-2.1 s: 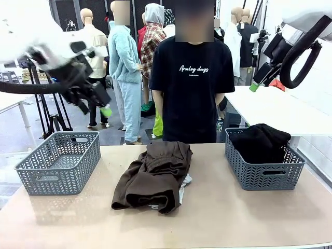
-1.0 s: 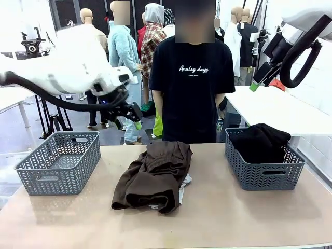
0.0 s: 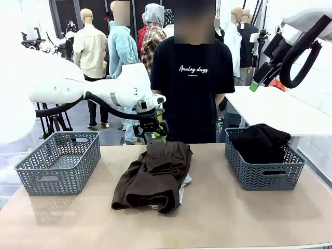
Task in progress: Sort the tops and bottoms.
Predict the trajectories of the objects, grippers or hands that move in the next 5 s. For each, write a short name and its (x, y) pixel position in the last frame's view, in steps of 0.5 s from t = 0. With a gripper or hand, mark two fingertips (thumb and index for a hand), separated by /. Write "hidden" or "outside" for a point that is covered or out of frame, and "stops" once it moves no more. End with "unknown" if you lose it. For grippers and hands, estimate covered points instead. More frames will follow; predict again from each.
dark brown trousers: (155, 177) (155, 177) (155, 177) (155, 178) (155, 178) (155, 178) (154, 169) (154, 156) (153, 152) (155, 142) (160, 118)
robot's left gripper: (163, 142)/(146, 143) (172, 149)/(155, 151) (176, 154)/(158, 156) (173, 159)/(158, 160) (166, 161)/(160, 161) (163, 160)/(161, 160) (162, 146)/(161, 146) (152, 93)/(150, 93) (151, 98)/(150, 98) (144, 60)/(142, 60) (154, 40)/(152, 40)

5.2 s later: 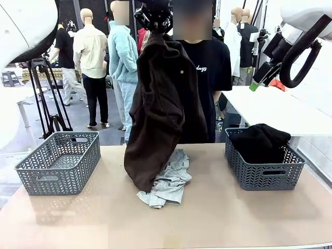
hand on the right: outside outside outside (222, 136)/(226, 141) (262, 86)/(267, 92) (266, 94)/(271, 106) (260, 93)/(267, 105) (253, 93)/(259, 104) (245, 93)/(251, 103) (240, 92)/(246, 102) (238, 92)/(244, 101)
robot's right gripper: (266, 85)/(253, 90) (266, 85)/(253, 90) (266, 85)/(253, 90) (266, 85)/(253, 90) (266, 85)/(253, 90) (266, 85)/(253, 90) (266, 85)/(253, 90) (266, 85)/(253, 90) (284, 72)/(270, 74) (315, 66)/(301, 67) (314, 79)/(300, 80)

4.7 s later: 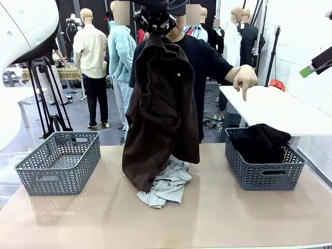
dark brown trousers: (161, 112) (164, 111) (198, 97) (206, 95) (219, 93) (226, 78) (235, 77) (244, 80) (246, 92) (246, 105) (259, 126)
hand on the left: outside outside (146, 144)/(143, 147) (147, 144)/(144, 147) (147, 144)/(144, 147) (147, 143)/(144, 146) (147, 142)/(143, 144) (146, 140)/(143, 142) (147, 138)/(143, 140) (147, 137)/(144, 139) outside
robot's left gripper: (157, 43)/(155, 43) (166, 39)/(164, 39) (199, 16)/(197, 15) (201, 18)/(199, 18) (222, 16)/(220, 16) (227, 1)/(225, 1) outside outside (250, 10)/(248, 10) (241, 41)/(239, 41) (261, 82)/(259, 82)

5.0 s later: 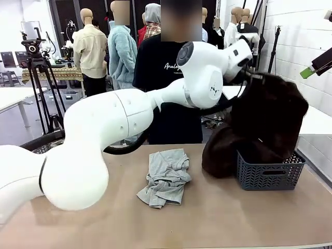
dark brown trousers: (259, 126) (258, 127) (251, 136) (249, 141) (250, 142) stops
robot's left gripper: (261, 82)/(259, 82) (262, 81)/(260, 81) (237, 111)/(236, 110) (242, 132)/(241, 132) (255, 134)/(254, 133) (254, 133)/(253, 133) (258, 144)/(257, 143) (260, 148)/(258, 147) (262, 148)/(258, 147) (266, 146)/(255, 142) (266, 141)/(252, 132)

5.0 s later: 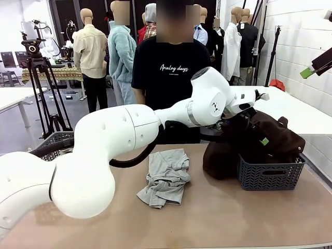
robot's left gripper: (266, 141)/(252, 132) (272, 132)/(256, 122) stops

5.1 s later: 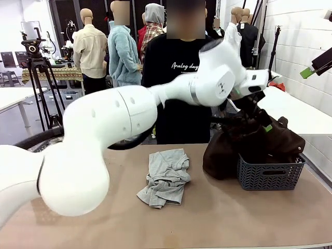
robot's left gripper: (269, 128)/(254, 117) (253, 109)/(237, 98) (255, 111)/(238, 101) (223, 90)/(207, 81) (208, 64)/(192, 56) (210, 73)/(194, 64) (184, 76)/(166, 71) (169, 82)/(152, 80) (139, 91)/(120, 87) (145, 92)/(127, 88) (109, 89)/(90, 85)

